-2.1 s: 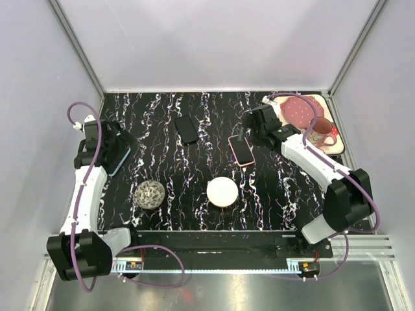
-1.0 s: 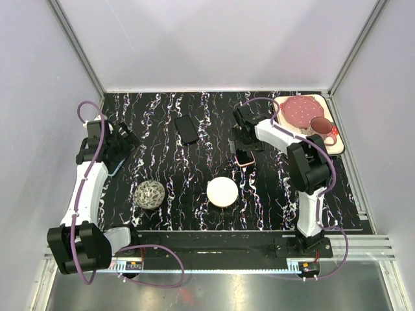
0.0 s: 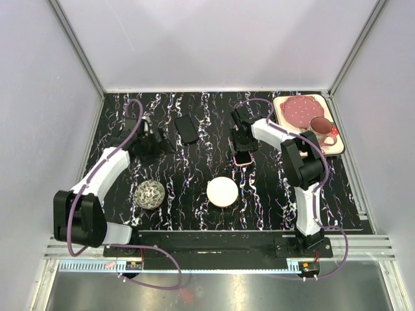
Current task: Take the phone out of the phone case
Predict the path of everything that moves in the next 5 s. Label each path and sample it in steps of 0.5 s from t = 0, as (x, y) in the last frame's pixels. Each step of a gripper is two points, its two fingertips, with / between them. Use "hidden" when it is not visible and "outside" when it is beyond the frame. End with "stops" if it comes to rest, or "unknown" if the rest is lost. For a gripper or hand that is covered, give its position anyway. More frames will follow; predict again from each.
light blue phone: (241, 150) (233, 151) (223, 150) (218, 150) (213, 143) (203, 112) (204, 110) (204, 110) (203, 108) (200, 104) (195, 93)
pink phone case: (241, 150) (233, 151) (223, 150) (218, 150) (213, 143) (203, 112) (204, 110) (204, 110) (203, 108) (200, 104) (195, 93)
left gripper: (174, 152)/(163, 132) (206, 143)/(195, 124) (215, 139)/(202, 121) (216, 141)/(207, 127) (212, 133)/(208, 135) (205, 104)/(200, 108) (207, 102)/(202, 106) (207, 102)/(201, 106) (206, 100)/(200, 104) (201, 94)/(196, 100) (195, 83)/(191, 90)
right gripper: (233, 151)/(252, 150) (227, 148)/(244, 150) (220, 146)/(232, 148) (217, 145)/(228, 148) (219, 139)/(234, 144) (235, 115)/(250, 123) (225, 121)/(232, 128) (216, 125)/(222, 130) (216, 121)/(221, 127) (214, 115)/(219, 123) (212, 105)/(216, 113)

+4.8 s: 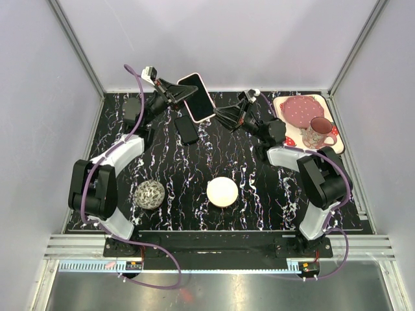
light blue phone: (197, 98) (192, 88) (191, 82) (192, 73) (195, 77) (200, 83) (206, 88) (214, 96) (224, 112) (242, 130) (245, 145)
pink phone case: (197, 98) (192, 88) (191, 82) (192, 73) (195, 77) (200, 83) (206, 89) (214, 97) (224, 113) (244, 130) (249, 144)
left gripper: (198, 88)/(193, 94) (192, 77)/(187, 84) (190, 71)/(185, 79) (191, 62)/(185, 71) (195, 66)/(189, 74) (201, 72)/(195, 80) (209, 78)/(203, 85) (220, 88)/(209, 88) (230, 109)/(201, 88) (218, 114)/(191, 92) (215, 121)/(191, 97)
right gripper: (213, 110)/(217, 118) (211, 99)/(215, 108) (213, 92)/(215, 101) (216, 84)/(215, 93) (218, 90)/(218, 97) (221, 94)/(221, 104) (222, 98)/(223, 110) (227, 106)/(228, 118) (234, 118)/(235, 127) (244, 128)/(248, 133) (246, 144)/(252, 146)

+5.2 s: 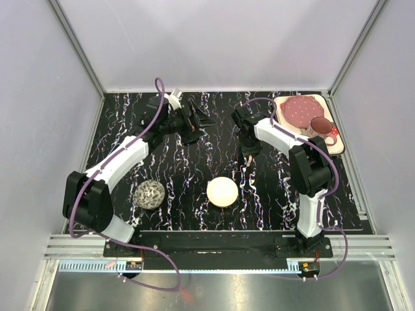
light blue phone: (244, 150) (238, 150) (234, 152) stops
pink phone case: (248, 150) (250, 150) (252, 149) (257, 141) (269, 162) (274, 165) stops
left gripper: (215, 124)/(192, 99) (219, 128)/(198, 104) (222, 130)/(201, 106) (222, 132)/(202, 108) (217, 134)/(198, 112) (196, 127)/(180, 130) (196, 126)/(178, 131) (196, 127)/(178, 132) (197, 129)/(179, 134) stops
right gripper: (245, 152)/(252, 152) (247, 151)/(253, 152) (249, 150)/(254, 150) (255, 144)/(260, 146) (264, 152)/(273, 157) (266, 151)/(278, 158) (266, 154)/(280, 161) (264, 155)/(280, 164) stops

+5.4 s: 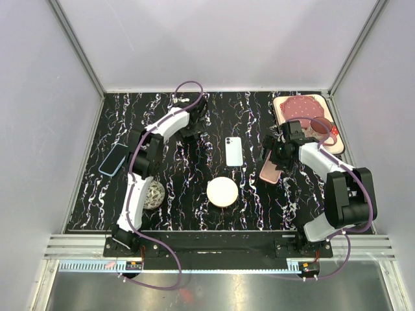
phone in black case: (187, 130) (187, 132) (188, 137) (191, 148) (192, 150) (195, 153) (201, 152) (202, 149) (202, 140) (202, 134) (202, 133)
left gripper: (198, 131)/(180, 134) (198, 133)/(180, 136) (198, 139)/(180, 142) (201, 151)/(182, 154) (201, 152)/(183, 154) (203, 155)/(186, 157) (210, 146)/(193, 153) (208, 141)/(194, 150) (201, 130)/(192, 136) (197, 123)/(192, 126) (199, 123)/(195, 127)
right gripper: (261, 156)/(278, 167) (261, 157)/(277, 168) (252, 149)/(270, 158) (248, 144)/(267, 155) (248, 147)/(268, 159) (239, 141)/(257, 151) (221, 135)/(232, 148) (208, 141)/(211, 146) (204, 134)/(208, 138) (202, 127)/(206, 131) (202, 126)/(206, 131)

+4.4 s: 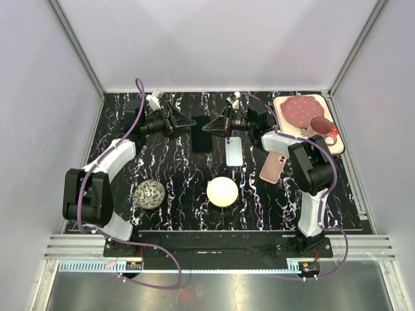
phone in black case: (202, 134) (202, 133) (202, 132) (198, 126) (195, 118) (195, 115) (193, 114) (191, 115) stops
left gripper: (196, 122)/(191, 126) (199, 123)/(194, 126) (201, 123)/(197, 127) (197, 118)/(193, 122) (193, 110)/(189, 114) (192, 106)/(188, 110) stops
right gripper: (202, 128)/(206, 132) (202, 126)/(206, 131) (202, 126)/(207, 130) (208, 128)/(212, 135) (211, 127)/(214, 135) (209, 125)/(212, 133) (201, 124)/(205, 130) (197, 125)/(202, 130) stops

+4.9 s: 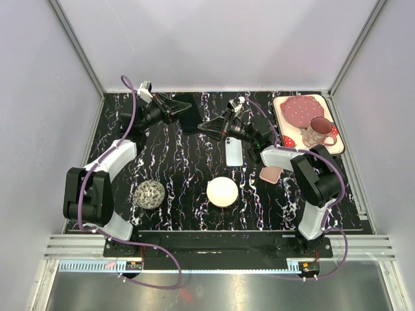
phone in black case: (189, 113) (186, 112) (176, 99) (169, 91) (165, 86) (163, 85) (168, 87) (178, 91) (183, 93) (188, 95) (212, 106)
left gripper: (191, 105)/(186, 110) (187, 103)/(183, 108) (176, 89)/(172, 95) (169, 81)/(165, 88) (163, 76)/(159, 83) (160, 75)/(156, 83) (167, 77)/(162, 85) (178, 80)/(173, 88) (190, 84)/(168, 83) (202, 87)/(162, 77) (183, 103)/(145, 91)
right gripper: (198, 126)/(202, 132) (199, 123)/(202, 130) (194, 108)/(197, 115) (191, 101)/(194, 108) (190, 96)/(192, 104) (189, 95)/(191, 103) (192, 96)/(194, 104) (198, 98)/(200, 106) (201, 100)/(203, 108) (204, 102)/(206, 109) (221, 110)/(224, 116)

